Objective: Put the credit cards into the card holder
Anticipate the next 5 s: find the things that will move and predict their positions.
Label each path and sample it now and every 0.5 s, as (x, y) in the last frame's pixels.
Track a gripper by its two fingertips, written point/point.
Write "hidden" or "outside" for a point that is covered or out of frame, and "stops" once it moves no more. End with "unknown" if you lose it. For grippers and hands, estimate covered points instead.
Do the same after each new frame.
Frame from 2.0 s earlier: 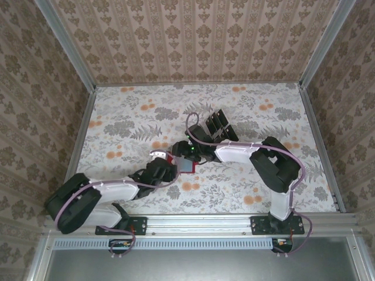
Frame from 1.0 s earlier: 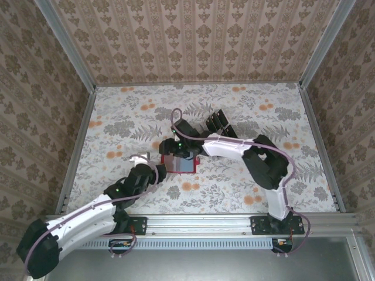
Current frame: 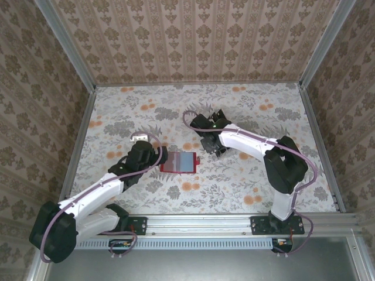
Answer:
black credit card: (213, 148) (212, 148) (210, 148) (209, 145) (194, 148) (184, 155) (183, 158) (184, 159) (185, 160) (185, 159) (187, 157)
robot's left gripper: (142, 152)/(162, 149) (142, 152)/(162, 149) (142, 152)/(162, 149) (142, 152)/(162, 149) (141, 155)/(161, 153) (139, 157)/(159, 155) (139, 157)/(159, 156) (147, 156)/(167, 157) (148, 158)/(168, 160) (145, 159)/(165, 161) (146, 160)/(166, 161)
robot's right gripper: (214, 146)/(219, 144) (215, 148)/(219, 146) (217, 148)/(218, 148) (216, 146)/(216, 146) (194, 144)/(194, 144) (181, 154)/(181, 154) (185, 162)/(185, 162) (187, 161)/(187, 161) stops

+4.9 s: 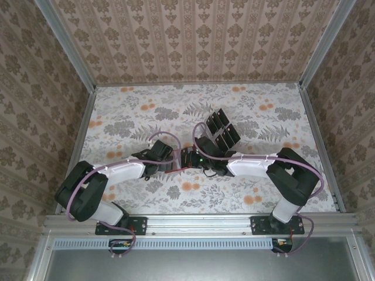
black credit card: (187, 157) (186, 157) (186, 156) (185, 155) (185, 156) (183, 157) (183, 158) (183, 159) (181, 159) stops
robot's right gripper: (188, 159)/(188, 159) (186, 157)/(186, 157) (187, 155)/(187, 155) (186, 156)/(186, 156) (186, 157)/(186, 157) (185, 158)/(185, 158) (186, 160)/(186, 160) (186, 161)/(186, 161) (184, 161)/(184, 161) (182, 161)/(182, 161) (180, 161)/(180, 161)

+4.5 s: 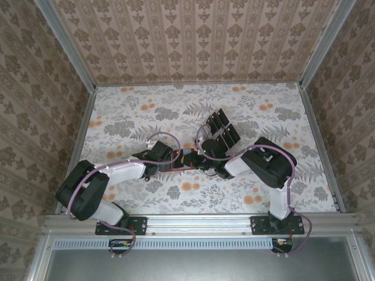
black credit card: (179, 159) (179, 159) (179, 159) (178, 159) (176, 160) (170, 161) (169, 161) stops
robot's left gripper: (144, 160)/(164, 161) (144, 160)/(164, 161) (138, 160)/(158, 158) (137, 161)/(157, 158) (138, 163)/(158, 160) (139, 162)/(159, 159) (135, 160)/(155, 156) stops
robot's right gripper: (182, 161)/(182, 161) (180, 161)/(180, 161) (176, 158)/(184, 159) (177, 156)/(185, 157) (177, 159)/(181, 159) (172, 161)/(175, 161) (171, 158)/(176, 158) (171, 157)/(176, 157) stops

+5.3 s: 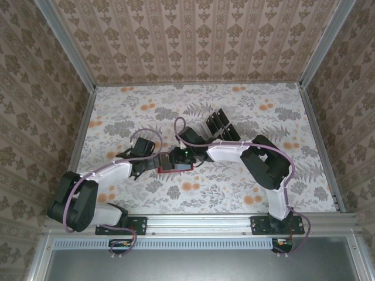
robot's left gripper: (134, 164)/(154, 160) (134, 167)/(154, 162) (135, 167)/(154, 163) (134, 166)/(153, 162) (129, 167)/(149, 161) (130, 167)/(149, 161) (129, 167)/(149, 161) (131, 163)/(151, 157) (135, 165)/(155, 160) (138, 165)/(157, 160) (142, 168)/(161, 165)
robot's right gripper: (170, 160)/(175, 160) (169, 162)/(174, 162) (166, 164)/(171, 164) (165, 163)/(170, 163) (168, 156)/(174, 156) (167, 158)/(173, 159) (164, 159)/(170, 159) (168, 154)/(176, 153) (174, 157)/(182, 155) (173, 159)/(182, 158) (170, 156)/(179, 157)

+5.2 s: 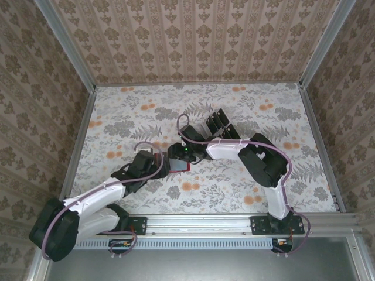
robot's left gripper: (145, 168)/(164, 165) (151, 165)/(170, 164) (151, 163)/(171, 162) (147, 166)/(167, 165) (147, 166)/(167, 165) (146, 164)/(166, 163) (138, 162)/(158, 158) (134, 164)/(155, 160) (133, 162)/(153, 157) stops
robot's right gripper: (170, 155)/(179, 157) (169, 153)/(178, 156) (169, 153)/(177, 156) (171, 152)/(179, 156) (176, 151)/(184, 154) (169, 153)/(178, 155) (155, 152)/(164, 154) (153, 154)/(162, 156) (185, 124)/(194, 123) (200, 131)/(206, 127) (202, 130)/(206, 127)

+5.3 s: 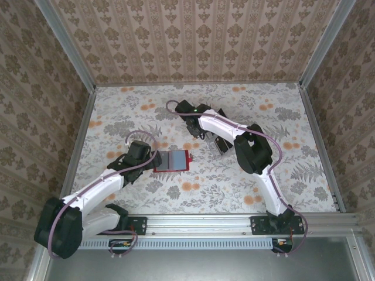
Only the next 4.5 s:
black credit card: (195, 131) (195, 131) (192, 128) (183, 135) (173, 154) (176, 157) (178, 158) (177, 156) (176, 152) (174, 153)
robot's right gripper: (203, 130)/(206, 128) (203, 129)/(204, 129) (202, 126)/(202, 126) (185, 136)/(185, 136) (171, 148)/(171, 148) (179, 156)/(179, 156) (180, 156)/(180, 156) (181, 156)/(181, 156) (179, 151)/(179, 151) (177, 152)/(177, 152)

